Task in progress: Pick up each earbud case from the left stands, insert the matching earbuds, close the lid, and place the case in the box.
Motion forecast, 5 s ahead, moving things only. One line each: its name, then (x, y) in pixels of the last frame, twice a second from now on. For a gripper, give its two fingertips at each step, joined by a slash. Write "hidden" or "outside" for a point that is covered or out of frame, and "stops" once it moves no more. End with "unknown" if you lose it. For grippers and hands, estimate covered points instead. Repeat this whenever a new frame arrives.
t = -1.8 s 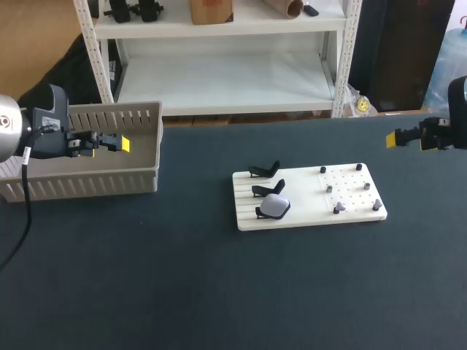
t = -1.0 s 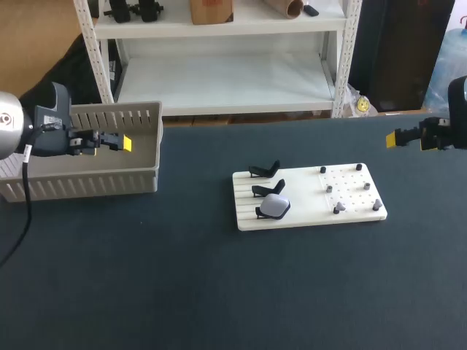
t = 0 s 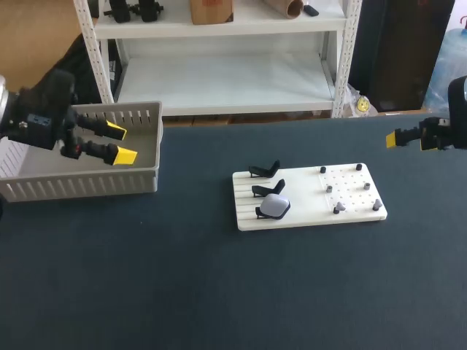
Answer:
robot's left gripper: (124, 136)/(134, 157) (137, 133)/(128, 166) (153, 135)/(145, 165) (155, 141)/(156, 174) (159, 147)/(163, 181) (186, 164)/(194, 199) (213, 173)/(222, 208) (238, 183)/(249, 217) (254, 188)/(265, 221) (261, 189)/(272, 219) (266, 193)/(276, 218)

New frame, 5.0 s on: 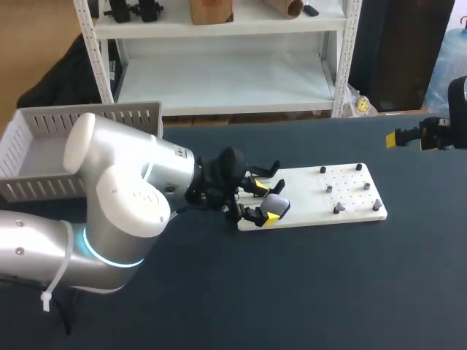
lavender earbud case: (274, 206) (275, 205) (275, 205) (275, 204) (274, 202) (273, 198) (274, 189) (276, 180) (279, 172) (285, 165) (291, 158)
robot's left gripper: (266, 193)/(276, 218) (272, 199)/(278, 216) (272, 201)/(277, 214) (274, 206)/(278, 215) (274, 207)/(277, 214) (273, 199)/(276, 207) (273, 194)/(276, 202) (276, 178)/(279, 187) (280, 171)/(283, 179) (282, 168)/(286, 177) (294, 160)/(298, 168)
robot's right gripper: (390, 143)/(422, 146) (390, 143)/(422, 146) (390, 143)/(422, 146) (390, 143)/(422, 146) (390, 143)/(422, 146) (390, 143)/(422, 146) (390, 143)/(422, 146) (390, 143)/(422, 146) (381, 154)/(412, 152) (373, 172)/(403, 164) (347, 176)/(376, 166)

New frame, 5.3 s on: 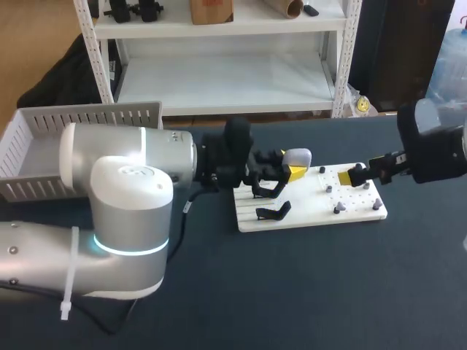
lavender earbud case: (296, 160) (294, 161) (305, 166) (310, 165) (314, 164) (314, 164) (312, 166) (301, 166) (290, 166) (280, 165) (277, 166)
robot's left gripper: (300, 163)/(304, 171) (298, 163)/(301, 171) (310, 167)/(313, 175) (317, 162)/(320, 170) (318, 166)/(320, 175) (319, 166)/(322, 175) (319, 172)/(322, 181) (308, 173)/(311, 183) (294, 170)/(296, 179) (283, 169)/(286, 178) (283, 169)/(285, 178)
robot's right gripper: (343, 179)/(370, 166) (344, 178)/(372, 165) (329, 176)/(357, 162) (322, 177)/(350, 162) (321, 173)/(350, 161) (321, 171)/(351, 160) (318, 164)/(348, 154) (332, 160)/(361, 145) (347, 177)/(377, 167) (357, 186)/(389, 178) (362, 186)/(397, 184)

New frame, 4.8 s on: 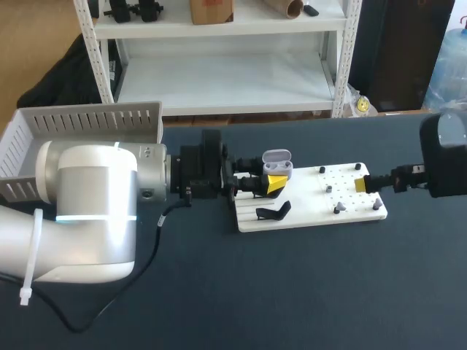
robot's right gripper: (360, 187)/(394, 184) (362, 188)/(399, 186) (361, 188)/(400, 186) (369, 195)/(407, 177) (366, 193)/(409, 183) (360, 190)/(399, 178) (369, 197)/(399, 173) (368, 204)/(398, 176) (373, 200)/(403, 169) stops

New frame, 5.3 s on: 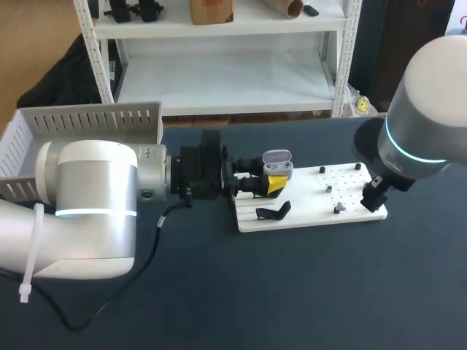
robot's right gripper: (374, 203)/(405, 170) (374, 217)/(407, 186) (370, 217)/(396, 194) (375, 214)/(393, 199) (365, 214)/(394, 193) (372, 211)/(392, 197) (376, 213)/(391, 203) (378, 210)/(390, 202) (381, 209)/(387, 204) (386, 200)/(393, 196) (380, 193)/(387, 188)

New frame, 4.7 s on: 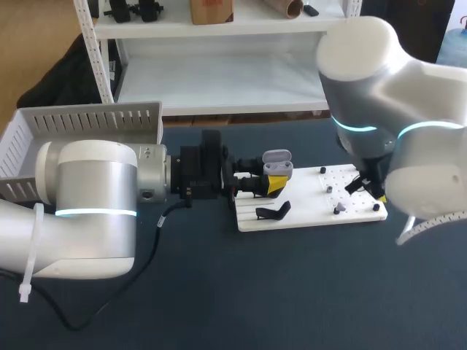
lavender earbud: hidden hidden (384, 185) (379, 177) (369, 166) (353, 165) hidden hidden hidden (285, 160) (285, 163)
robot's right gripper: (385, 196)/(391, 191) (377, 192)/(384, 187) (381, 193)/(388, 189) (377, 185)/(384, 180) (366, 173)/(375, 170) (349, 173)/(359, 170) (329, 169)/(339, 167) (318, 163)/(328, 162) (295, 163)/(305, 165) (285, 166)/(294, 169) (286, 166)/(295, 170)

